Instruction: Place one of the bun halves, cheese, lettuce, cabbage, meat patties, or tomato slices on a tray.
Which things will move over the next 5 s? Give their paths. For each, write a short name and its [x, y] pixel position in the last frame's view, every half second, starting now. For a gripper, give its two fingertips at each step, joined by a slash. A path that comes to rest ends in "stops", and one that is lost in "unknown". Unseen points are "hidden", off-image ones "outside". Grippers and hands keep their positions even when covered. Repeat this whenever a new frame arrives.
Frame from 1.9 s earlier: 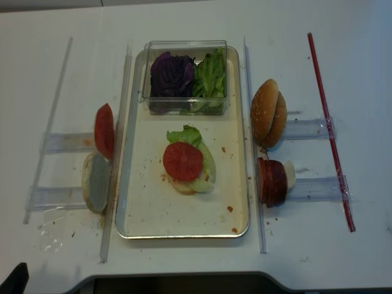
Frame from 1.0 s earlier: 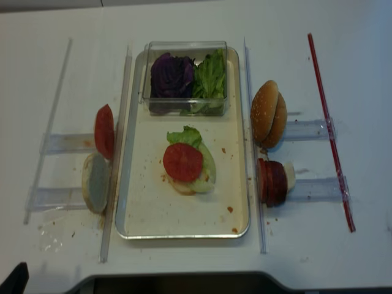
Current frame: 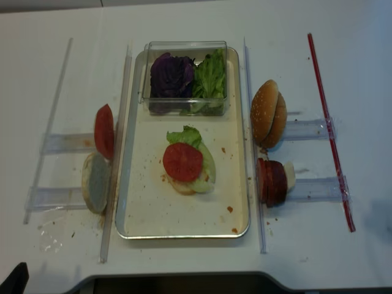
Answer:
right gripper: outside outside [325, 178]/[358, 185] [286, 175]/[320, 179] [246, 176]/[280, 175] [239, 181]/[272, 179] [236, 182]/[269, 180] [234, 185]/[267, 183] [239, 190]/[268, 187] [251, 190]/[266, 189] [259, 190]/[265, 189]

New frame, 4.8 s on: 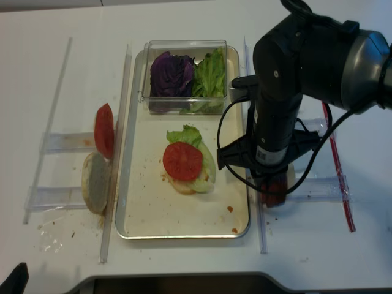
round pink meat slice: [262, 182] [263, 182] [263, 182] [259, 176] [251, 169] [212, 153] [175, 136] [177, 145] [177, 153] [176, 156] [179, 153]
right gripper: [258, 190]/[265, 190] [260, 189]/[265, 189] [261, 188]/[266, 187] [257, 180]/[262, 180] [249, 171]/[255, 171] [212, 157]/[216, 158] [176, 143]/[180, 145] [178, 150]/[182, 153] [179, 156]/[183, 159] [177, 159]/[181, 162] [181, 157]/[185, 160]

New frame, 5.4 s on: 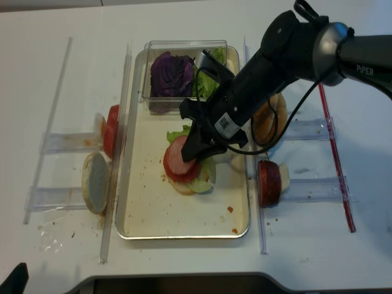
right gripper: [184, 159]/[187, 162] [180, 159]/[201, 165] [185, 154]/[205, 160] [196, 135]/[219, 137] [208, 106]/[233, 106] [226, 83]/[252, 82] [255, 63]/[282, 62] [294, 68]/[323, 66] [339, 83]/[370, 82] outside outside

